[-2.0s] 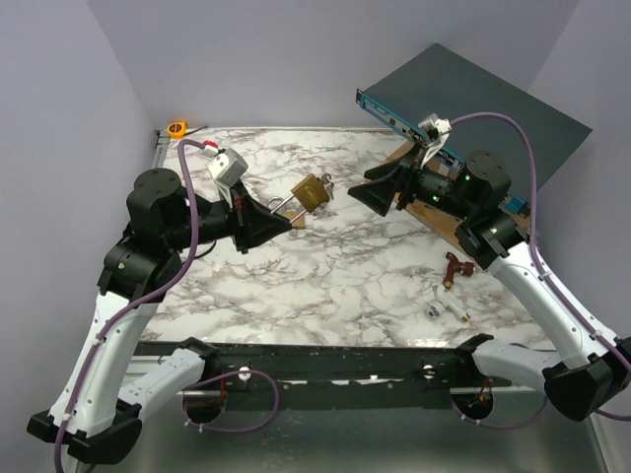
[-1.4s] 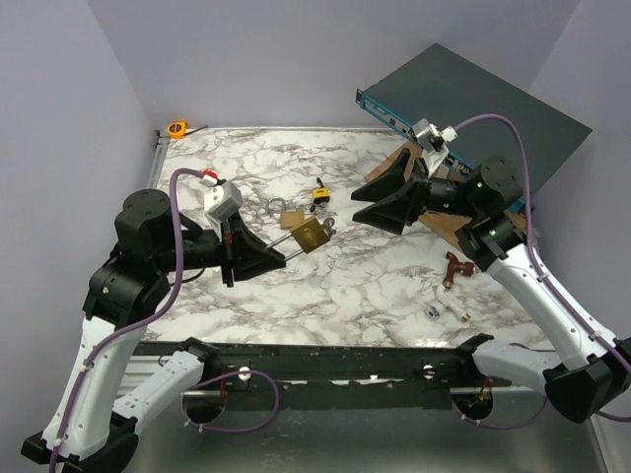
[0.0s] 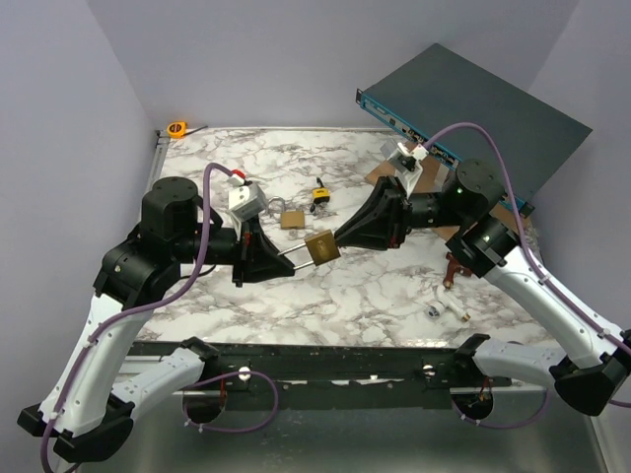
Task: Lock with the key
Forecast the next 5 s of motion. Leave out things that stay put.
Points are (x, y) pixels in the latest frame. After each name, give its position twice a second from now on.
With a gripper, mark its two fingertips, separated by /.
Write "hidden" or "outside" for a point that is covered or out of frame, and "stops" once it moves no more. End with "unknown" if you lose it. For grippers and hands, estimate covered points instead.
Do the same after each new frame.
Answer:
long-shackle brass padlock: (312, 251) (313, 254) (313, 256) (311, 258) (309, 259) (309, 258) (311, 258) (309, 262) (303, 257) (323, 227) (362, 226)
silver keys of brass padlock: hidden hidden hidden (344, 253) (343, 253) (344, 253) (346, 255) (351, 257) (362, 239) hidden hidden
robot's left gripper: (296, 269)/(296, 270) (297, 269)/(297, 271) (297, 270)/(297, 271) (295, 272)/(295, 273) (292, 275)/(293, 276) (293, 273)/(293, 275) (295, 273)/(295, 274) (295, 273)/(295, 274) (288, 277)/(288, 278) (307, 232)/(308, 232) (364, 238)/(365, 238)
robot's right gripper: (336, 241)/(334, 237) (337, 241)/(337, 241) (339, 242)/(339, 242) (345, 242)/(345, 242) (351, 258)/(346, 229) (344, 253)/(339, 231) (341, 249)/(339, 241) (348, 249)/(347, 249) (365, 236)/(365, 235) (367, 214)/(367, 214) (392, 239)/(392, 239)

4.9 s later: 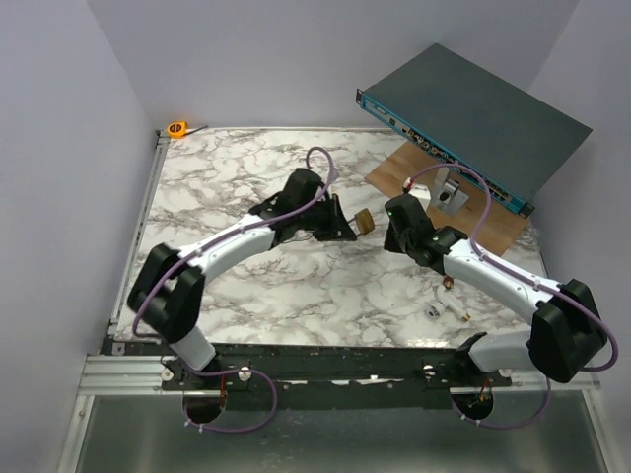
long-shackle brass padlock: (360, 224) (371, 235) (371, 238) (372, 241) (372, 241) (372, 241) (372, 241) (372, 241) (372, 241) (372, 241) hidden
robot's left gripper: (354, 237)/(355, 237) (372, 242)/(373, 242) (366, 248)/(375, 243) (350, 241)/(365, 236) (287, 226)/(302, 218) (257, 228)/(272, 220) (258, 230)/(272, 223) (258, 230)/(272, 223) (272, 236)/(285, 226) (308, 250)/(321, 240) (309, 245)/(321, 237)
robot's right gripper: (389, 238)/(389, 238) (393, 246)/(393, 246) (383, 245)/(397, 248) (372, 222)/(389, 226) (323, 211)/(340, 212) (311, 208)/(323, 209) (305, 206)/(316, 208) (307, 205)/(315, 206) (324, 220)/(325, 220) (337, 246)/(337, 246) (344, 274)/(347, 273)

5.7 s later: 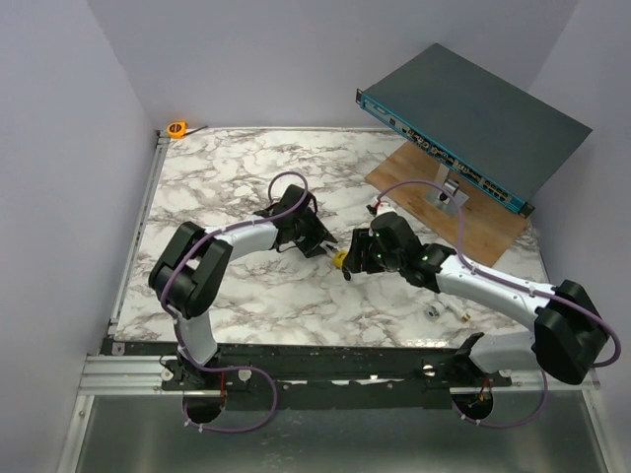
yellow padlock: (337, 256) (337, 256) (335, 249) (323, 177) (312, 166) (309, 167) (309, 167) (313, 185) (324, 218) (332, 243) (333, 243)
silver keys of yellow padlock: hidden hidden (343, 262) (336, 206) hidden hidden hidden hidden hidden hidden hidden
robot's left gripper: (326, 251)/(335, 242) (330, 248)/(333, 245) (328, 242)/(329, 241) (311, 157)/(312, 156) (290, 148)/(291, 148) (297, 150)/(298, 150) (296, 150)/(297, 149) (298, 162)/(301, 162) (294, 212)/(301, 224) (317, 235)/(320, 242) (313, 243)/(315, 251)
robot's right gripper: (345, 262)/(361, 260) (348, 261)/(365, 260) (340, 248)/(364, 245) (332, 175)/(352, 160) (297, 190)/(311, 162) (295, 179)/(312, 159) (298, 177)/(308, 165) (305, 189)/(312, 179) (324, 239)/(325, 226) (329, 248)/(330, 236) (332, 247)/(333, 234)

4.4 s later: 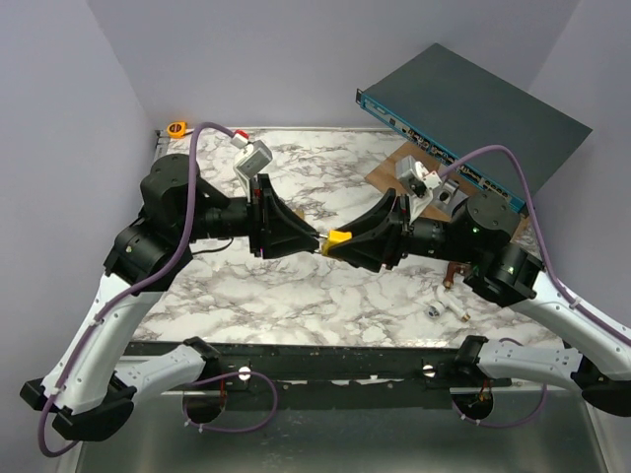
yellow padlock: (332, 242) (333, 243) (333, 243) (332, 243) (327, 241) (316, 236) (314, 236) (314, 237) (312, 238) (309, 238) (305, 240)
robot's left gripper: (317, 234)/(319, 243) (313, 242)/(315, 250) (311, 239)/(313, 248) (312, 236)/(315, 245) (310, 241)/(310, 242) (292, 237)/(292, 238) (294, 234)/(294, 235) (296, 235)/(296, 236) (297, 240)/(297, 241) stops
robot's right gripper: (329, 248)/(330, 235) (331, 247)/(333, 235) (332, 248)/(333, 235) (330, 248)/(332, 235) (328, 252)/(329, 234) (333, 254)/(328, 228) (323, 246)/(319, 228) (320, 244)/(317, 230) (314, 246)/(311, 233) (309, 246)/(305, 235) (305, 246)/(301, 234)

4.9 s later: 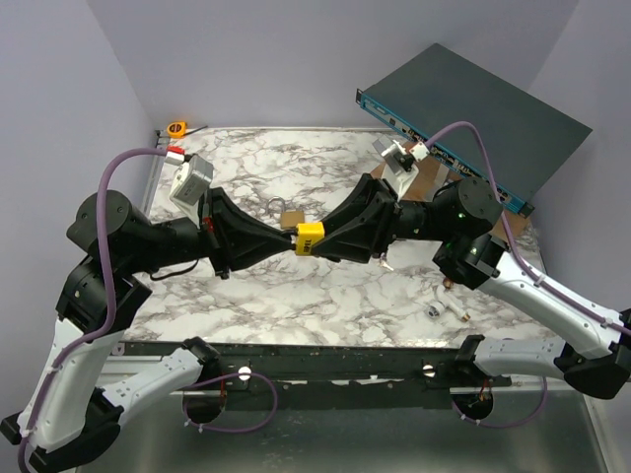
yellow padlock: (306, 238) (303, 242) (304, 238) (309, 243) (305, 252) (307, 253) (309, 253) (310, 255) (310, 257) (308, 257) (305, 248)
silver keys of yellow padlock: hidden hidden hidden (334, 244) (331, 254) (333, 257) stops
robot's left gripper: (297, 241)/(297, 242) (297, 246)/(297, 247) (296, 239)/(296, 240) (294, 244)/(294, 245) (290, 251)/(291, 252) (294, 251)/(294, 252) (298, 250)/(298, 251) (299, 252)/(299, 253) (298, 254)/(299, 255) (295, 252)/(296, 254) (291, 245)/(291, 247)
robot's right gripper: (306, 246)/(302, 234) (301, 250)/(298, 238) (303, 244)/(302, 232) (327, 249)/(334, 218) (326, 260)/(329, 232) (328, 264)/(327, 243) (328, 269)/(327, 251) (328, 263)/(327, 255) (332, 263)/(332, 255) (335, 265)/(334, 256) (342, 267)/(341, 259)

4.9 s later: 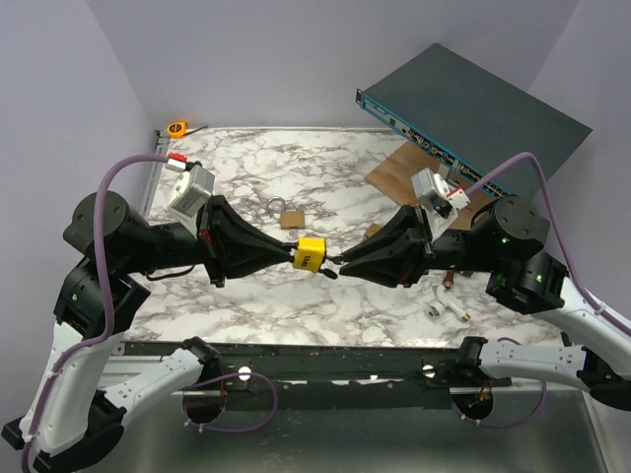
yellow padlock: (306, 253) (304, 228) (307, 226) (317, 253) (327, 272) (326, 276) stops
silver keys of yellow padlock: (335, 260) hidden hidden hidden hidden hidden (348, 282) stops
robot's left gripper: (292, 248)/(293, 250) (290, 230)/(290, 231) (297, 223)/(297, 224) (311, 254)/(311, 253) (324, 272)/(324, 271) (320, 274)/(324, 272) (312, 274)/(322, 271) (306, 268)/(321, 264) (253, 232)/(274, 223) (236, 236)/(258, 227) (235, 237)/(257, 227)
robot's right gripper: (340, 266)/(339, 258) (338, 251)/(339, 244) (322, 236)/(326, 234) (340, 257)/(344, 255) (343, 275)/(347, 273) (342, 276)/(346, 276) (339, 276)/(349, 274) (329, 266)/(349, 263) (297, 241)/(324, 236) (284, 218)/(311, 215) (283, 216)/(310, 212)

